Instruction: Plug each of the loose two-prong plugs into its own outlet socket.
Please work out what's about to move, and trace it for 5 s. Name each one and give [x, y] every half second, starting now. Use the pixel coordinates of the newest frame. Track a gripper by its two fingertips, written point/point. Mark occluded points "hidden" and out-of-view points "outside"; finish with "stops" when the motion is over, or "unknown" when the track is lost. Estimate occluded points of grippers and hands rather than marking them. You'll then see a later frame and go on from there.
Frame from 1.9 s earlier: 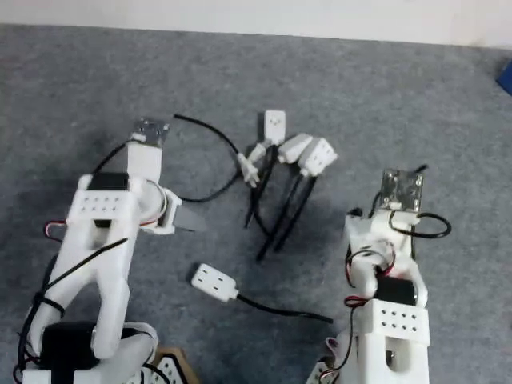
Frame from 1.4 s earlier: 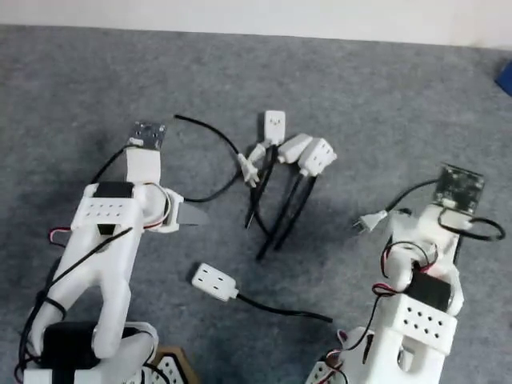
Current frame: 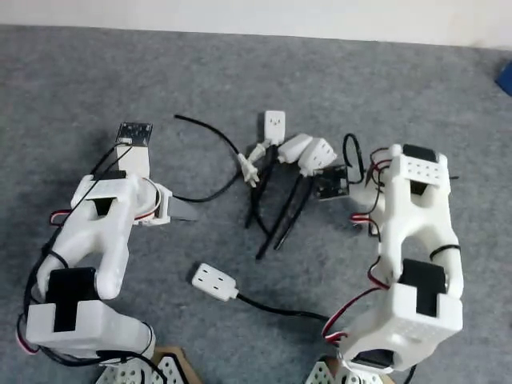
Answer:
white two-prong plug with black cord: [394, 204] [394, 204] [394, 204] [388, 215] [382, 226] hidden hidden hidden hidden hidden hidden
left gripper: [199, 216]/[138, 210] [199, 216]/[138, 210] [199, 216]/[138, 210] [199, 216]/[138, 210] [199, 216]/[138, 210] [199, 216]/[138, 210] [199, 216]/[138, 210] [199, 216]/[138, 210] [196, 210]/[133, 203] [192, 203]/[128, 197] [188, 191]/[119, 181]
right gripper: [382, 230]/[384, 196] [384, 226]/[382, 196] [389, 218]/[386, 203] [372, 220]/[371, 204] [356, 222]/[356, 206] [330, 216]/[336, 202] [318, 214]/[326, 202] [315, 214]/[323, 202] [281, 218]/[291, 207] [247, 222]/[259, 212] [244, 232]/[257, 223]

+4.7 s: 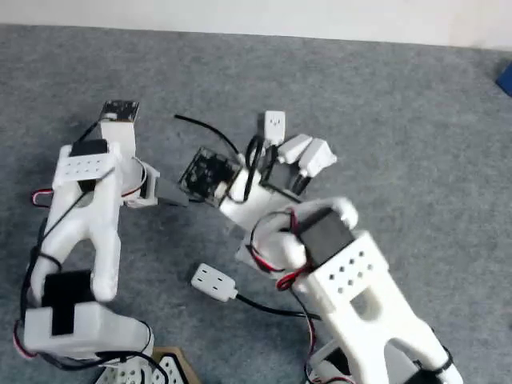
white two-prong plug with black cord: hidden hidden hidden hidden hidden [236, 252] hidden hidden hidden hidden [244, 262]
left gripper: [190, 201]/[126, 194] [201, 208]/[127, 188] [214, 227]/[142, 200] [214, 228]/[147, 202] [213, 224]/[146, 200] [200, 215]/[132, 197] [178, 184]/[102, 182] [170, 186]/[108, 193] [158, 184]/[97, 195] [151, 184]/[90, 197] [142, 183]/[82, 198]
right gripper: [234, 224]/[246, 214] [240, 230]/[252, 221] [224, 240]/[236, 230] [217, 248]/[229, 238] [218, 248]/[231, 238] [224, 255]/[233, 243] [234, 283]/[233, 268] [225, 286]/[219, 272] [222, 284]/[216, 269] stops

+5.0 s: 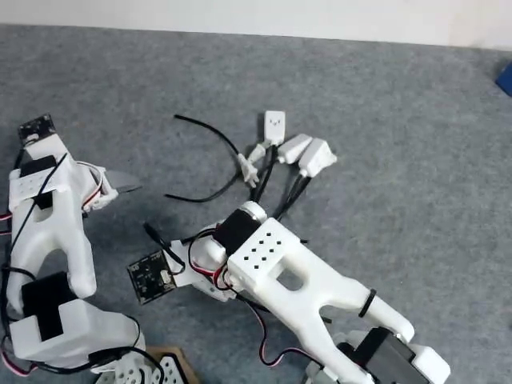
white two-prong plug with black cord: [244, 262] [244, 256] [234, 245] hidden [314, 282] stops
left gripper: [142, 183]/[82, 198] [142, 183]/[82, 198] [142, 183]/[82, 198] [145, 183]/[85, 197] [154, 188]/[93, 198] [159, 192]/[98, 201] [159, 194]/[98, 202] stops
right gripper: [222, 280]/[216, 266] [222, 278]/[215, 264] [218, 274]/[208, 262] [233, 253]/[228, 236] [274, 262]/[280, 240] [295, 282]/[308, 258] [296, 288]/[310, 262] [293, 285]/[306, 263] [291, 283]/[302, 264] stops

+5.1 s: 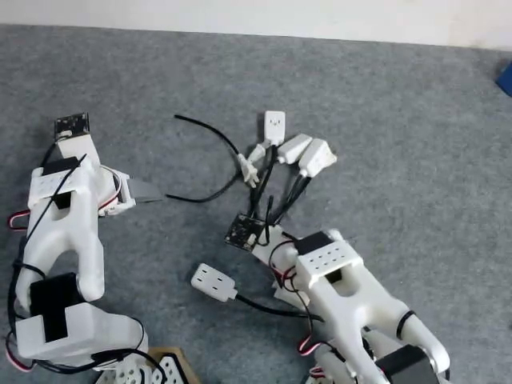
left gripper: [163, 194]/[102, 201] [173, 187]/[109, 190] [184, 180]/[116, 179] [194, 179]/[124, 174] [207, 207]/[134, 195] [219, 234]/[144, 216] [194, 218]/[117, 210] [163, 198]/[83, 202] [140, 179]/[70, 194] [137, 176]/[74, 196] [137, 176]/[76, 197]
right gripper: [292, 279]/[300, 266] [275, 263]/[285, 250] [259, 246]/[271, 235] [243, 235]/[257, 225] [231, 243]/[244, 233] [219, 252]/[231, 242] [219, 257]/[232, 247] [218, 261]/[230, 251] [218, 258]/[234, 254] [214, 265]/[231, 263] [208, 271]/[225, 269]

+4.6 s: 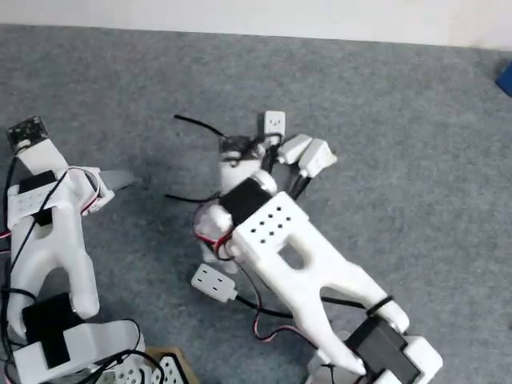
white two-prong plug with black cord: hidden [226, 284] [226, 285] [226, 287] [226, 289] [225, 291] [224, 291] [221, 293] [213, 299] [205, 305] [213, 302]
right gripper: [213, 267]/[230, 266] [207, 272]/[224, 270] [206, 275]/[222, 273] [207, 277]/[224, 275] [208, 278]/[225, 277] [205, 278]/[222, 277] [206, 279]/[223, 277] [207, 280]/[224, 278] [202, 282]/[219, 280] [197, 284]/[214, 282] [200, 283]/[220, 280]

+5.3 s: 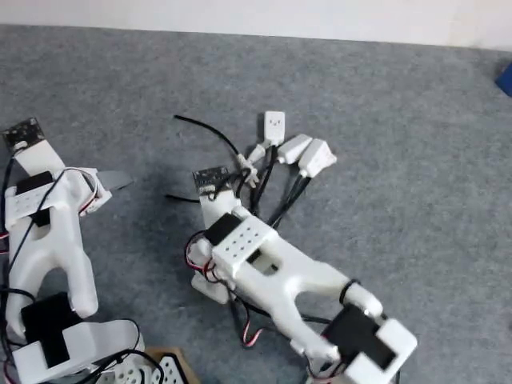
white two-prong plug with black cord: [225, 298] [215, 334] [224, 324] [224, 324] [223, 327] [221, 330] [188, 304] [106, 237] hidden hidden hidden
white outlet socket with black cord: [238, 298] [234, 318] [234, 316] [234, 316] [234, 316] [209, 316] [147, 288] [84, 218] hidden hidden hidden
left gripper: [134, 178]/[74, 198] [133, 178]/[74, 198] [202, 245]/[144, 206] [144, 330]/[140, 268] [189, 326]/[195, 283] [191, 324]/[203, 289] [147, 297]/[161, 279] [63, 235]/[83, 245] outside outside outside
right gripper: [204, 282]/[227, 277] [222, 276]/[250, 269] [314, 244]/[346, 238] [326, 253]/[358, 250] [331, 251]/[363, 249] [331, 252]/[363, 250] stops

